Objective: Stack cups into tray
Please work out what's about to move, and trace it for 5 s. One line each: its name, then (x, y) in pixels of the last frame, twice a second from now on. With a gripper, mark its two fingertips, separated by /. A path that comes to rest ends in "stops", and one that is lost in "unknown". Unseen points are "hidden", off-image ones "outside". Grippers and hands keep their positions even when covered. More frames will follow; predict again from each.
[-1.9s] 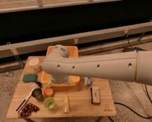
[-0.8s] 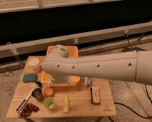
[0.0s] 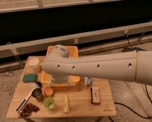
robot's right gripper: (50, 85)/(70, 83) (50, 85)/(70, 83) (45, 85)/(66, 82) (33, 84)/(53, 81) (33, 88)/(52, 85) (33, 95)/(52, 90) (36, 94)/(54, 89) (36, 94)/(54, 89) (38, 95)/(51, 90) (43, 92)/(46, 91) (43, 92)/(44, 91)

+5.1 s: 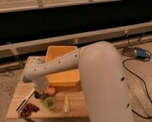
steel cup: (40, 95) (37, 95) (37, 96) (39, 98) (42, 100) (44, 101) (45, 101) (47, 101) (49, 101) (51, 102) (51, 102)
robot's right gripper: (43, 92)/(44, 91) (40, 92)/(41, 92) (40, 93)/(41, 92) (44, 96)/(45, 95) (45, 98)/(47, 98) (48, 98)/(49, 97) (49, 98)/(51, 97) (43, 99)/(59, 96) (44, 99)/(59, 95) (44, 97)/(60, 94) (43, 97)/(60, 93)

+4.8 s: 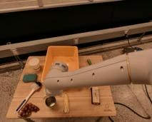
robot's right gripper: (44, 97)/(60, 93) (43, 97)/(60, 93) (42, 100)/(58, 96) (39, 107)/(55, 101) (39, 107)/(55, 101) (43, 103)/(58, 98) (43, 99)/(58, 95) (41, 101)/(56, 96) (42, 103)/(56, 98) (44, 104)/(58, 98) (45, 105)/(58, 99)

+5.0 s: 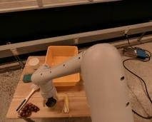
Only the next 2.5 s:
steel cup: (51, 102) (51, 102) (53, 99) (58, 90) (62, 81) (65, 76)
green plastic cup: (51, 104) (51, 103) (53, 101) (58, 92) (62, 83) (65, 77)
robot's right gripper: (45, 105)/(58, 99) (49, 103)/(54, 101) (52, 99)/(53, 98) (56, 90)/(57, 89) (61, 82)/(63, 81) (65, 73)/(66, 73)

